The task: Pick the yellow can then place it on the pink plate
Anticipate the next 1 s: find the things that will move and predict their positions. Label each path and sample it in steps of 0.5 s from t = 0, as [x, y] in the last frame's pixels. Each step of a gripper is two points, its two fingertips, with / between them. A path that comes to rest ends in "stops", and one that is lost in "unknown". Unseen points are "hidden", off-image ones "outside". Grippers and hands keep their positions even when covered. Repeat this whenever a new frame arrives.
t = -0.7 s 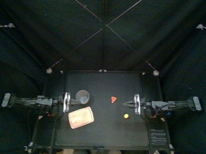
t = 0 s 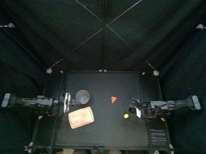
right gripper: [130, 111]/[129, 107] [128, 114]/[127, 109] [128, 117]/[125, 111]

